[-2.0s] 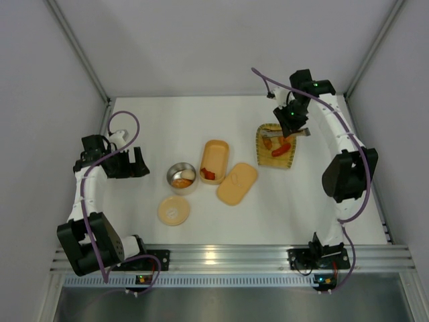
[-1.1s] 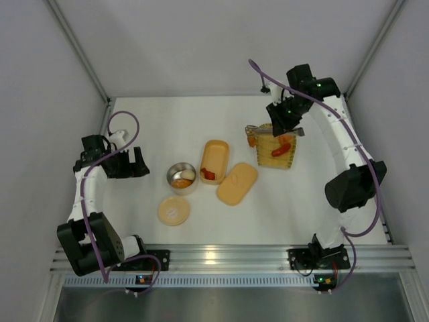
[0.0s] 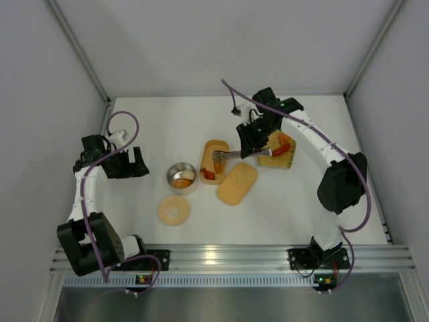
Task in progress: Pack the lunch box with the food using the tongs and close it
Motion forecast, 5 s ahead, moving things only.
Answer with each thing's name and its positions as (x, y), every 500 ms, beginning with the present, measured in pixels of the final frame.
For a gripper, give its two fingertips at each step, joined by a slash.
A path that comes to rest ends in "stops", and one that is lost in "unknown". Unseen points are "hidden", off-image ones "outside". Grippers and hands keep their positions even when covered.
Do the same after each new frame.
metal tongs: (240, 154) (241, 156) (241, 150) (265, 138) (295, 142) (302, 143) (299, 143) (293, 143) (290, 143) (291, 143) (295, 144)
robot's right gripper: (242, 157)/(245, 155) (243, 159)/(246, 157) (243, 154)/(249, 150) (269, 142)/(273, 136) (308, 144)/(310, 136) (315, 148)/(316, 139) (308, 147)/(309, 138) (303, 148)/(304, 139) (300, 149)/(301, 141) (299, 146)/(301, 139) (306, 148)/(308, 141)

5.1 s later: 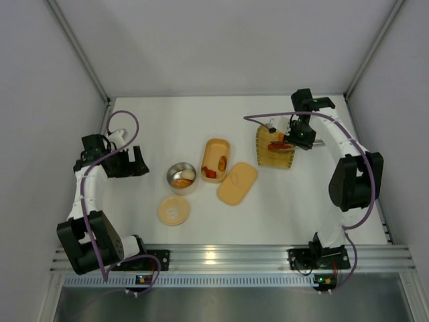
metal tongs: (296, 144) (297, 142) (293, 137) (270, 137) (247, 143) (239, 149) (231, 155) (228, 153) (251, 140) (285, 142) (295, 150)
red sausage: (279, 146) (279, 144) (271, 137) (251, 137) (231, 142) (224, 149) (216, 156) (209, 159) stops
robot's right gripper: (306, 149)/(308, 142) (305, 144)/(307, 140) (297, 139)/(299, 135) (272, 140)/(276, 140) (246, 142)/(250, 143) (238, 151)/(242, 152) (231, 156)/(235, 157) (225, 155)/(233, 157) (250, 141)/(256, 141) (295, 148)/(302, 147) (294, 155)/(300, 154)

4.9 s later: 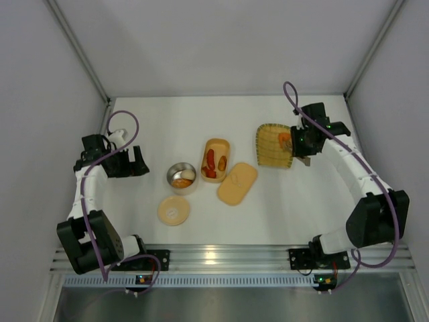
metal tongs: (296, 150) (294, 150) (292, 151) (291, 151) (289, 143) (261, 154) (240, 161) (237, 162) (239, 161) (241, 156) (243, 149)
orange shrimp piece: (285, 140) (284, 139) (284, 138) (283, 136) (276, 124) (237, 137) (214, 150) (211, 153) (214, 152) (217, 152) (218, 152)
robot's right gripper: (295, 155)/(301, 154) (292, 153)/(299, 152) (290, 153)/(296, 152) (292, 153)/(293, 153) (294, 144)/(295, 144) (260, 159)/(261, 158) (238, 165)/(239, 165) (241, 161)/(242, 160) (242, 162)/(243, 161) (244, 160)/(246, 159) (241, 161)/(249, 157)

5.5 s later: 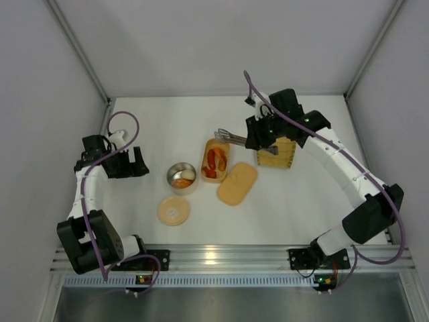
metal tongs: (244, 142) (316, 132) (336, 157) (330, 171) stops
round beige lid: (174, 211) (174, 211) (174, 211) (174, 211) (174, 211) (174, 211) (174, 211) (174, 211) (174, 212) (173, 211) (175, 196)
robot's left gripper: (128, 172)/(148, 171) (127, 171)/(147, 170) (128, 172)/(148, 171) (127, 173)/(147, 172) (127, 173)/(147, 173) (131, 172)/(150, 176) (144, 197)/(154, 202) (156, 203)/(162, 207) (160, 205)/(163, 206) (161, 205)/(162, 205) (157, 187)/(157, 187)
robot's right gripper: (247, 145)/(252, 142) (320, 136)/(327, 135) (336, 162)/(341, 162) (329, 180)/(336, 179) (324, 176)/(343, 172) (320, 143)/(342, 135) (294, 161)/(313, 152) stops

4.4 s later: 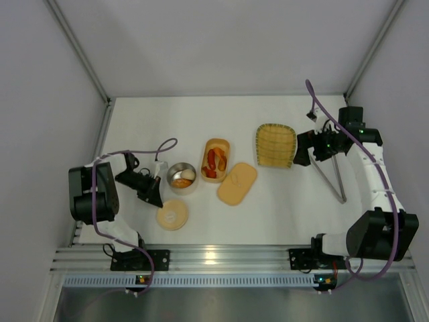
round beige lid: (172, 215) (175, 199) (177, 184) (179, 170) (181, 172) stops
robot's left gripper: (162, 206)/(162, 206) (158, 195)/(158, 195) (158, 166)/(158, 166) (165, 165)/(166, 165) (168, 166)/(168, 166) (169, 168)/(169, 168) (164, 169)/(173, 169) (160, 152)/(172, 155) (174, 163)/(180, 166) (177, 165)/(183, 168) (180, 167)/(186, 170)
robot's right gripper: (294, 161)/(313, 154) (294, 161)/(313, 154) (293, 161)/(312, 154) (289, 159)/(307, 155) (285, 156)/(303, 152) (284, 155)/(302, 152) (284, 155)/(302, 152) (283, 157)/(301, 154) stops

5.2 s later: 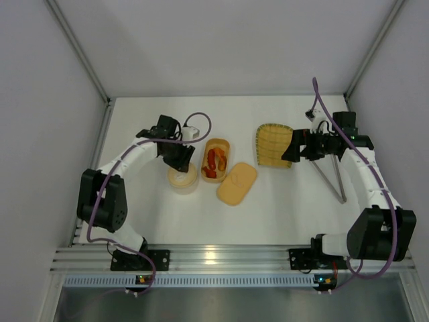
robot's left gripper: (180, 167)/(187, 172) (180, 164)/(189, 171) (178, 164)/(186, 171) (172, 171)/(181, 179) (170, 172)/(181, 182) (174, 153)/(188, 166) (178, 161)/(192, 171) (178, 159)/(192, 168) stops
robot's right gripper: (282, 157)/(299, 154) (282, 157)/(299, 154) (282, 158)/(299, 155) (282, 158)/(299, 155) (282, 158)/(300, 155) (276, 163)/(288, 157) (257, 177)/(264, 171) (247, 164)/(252, 159) (246, 166)/(250, 163) (246, 165)/(246, 165) (253, 166)/(254, 165)

